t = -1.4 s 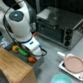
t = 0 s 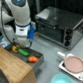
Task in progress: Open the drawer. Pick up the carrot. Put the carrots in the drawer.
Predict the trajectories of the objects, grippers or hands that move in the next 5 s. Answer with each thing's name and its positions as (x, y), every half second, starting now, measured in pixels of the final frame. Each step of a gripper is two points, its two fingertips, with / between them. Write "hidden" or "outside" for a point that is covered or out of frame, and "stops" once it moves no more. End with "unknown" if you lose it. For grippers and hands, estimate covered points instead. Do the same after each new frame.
gripper: (25, 42)/(27, 33) (26, 41)/(29, 32) (26, 41)/(29, 32) (26, 41)/(30, 33) (29, 41)/(35, 34) (32, 43)/(38, 36) (33, 44)/(39, 37) (34, 45)/(40, 38) (34, 46)/(41, 39) (35, 46)/(41, 39) (35, 49)/(41, 42)

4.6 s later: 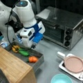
grey drawer: (24, 57) (24, 57) (23, 58) (22, 59) (22, 59) (21, 60) (19, 61) (18, 62) stops
orange toy carrot: (33, 60) (33, 60) (32, 61) (30, 63) (30, 63) (29, 63) (28, 64) (26, 65) stops
green toy cucumber: (24, 52) (24, 52) (23, 53) (22, 55) (22, 55) (21, 55) (19, 56) (18, 57) stops
yellow toy bell pepper: (16, 49) (16, 49) (16, 49) (15, 50) (15, 50) (13, 51) (12, 51) (10, 52) stops
gripper: (35, 47)/(41, 40) (35, 50)/(41, 43) (33, 51)/(39, 44) (30, 52)/(37, 44) (30, 52)/(37, 44) (29, 52)/(36, 45) (28, 53)/(35, 45) (26, 54)/(33, 47) (26, 55)/(33, 47) (26, 54)/(33, 46) (26, 52)/(33, 45)

